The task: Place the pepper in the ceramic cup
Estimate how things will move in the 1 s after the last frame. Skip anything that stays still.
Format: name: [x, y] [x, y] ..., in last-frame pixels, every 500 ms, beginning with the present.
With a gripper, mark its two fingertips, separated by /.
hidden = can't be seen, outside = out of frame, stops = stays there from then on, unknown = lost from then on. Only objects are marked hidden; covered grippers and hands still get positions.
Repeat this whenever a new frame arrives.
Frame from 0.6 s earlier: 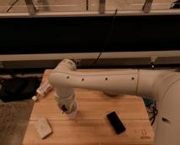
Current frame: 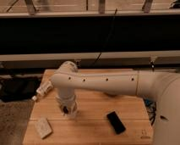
robot's right gripper: [76, 116]/[56, 112] [79, 115]/[57, 110] [79, 111]/[58, 106]

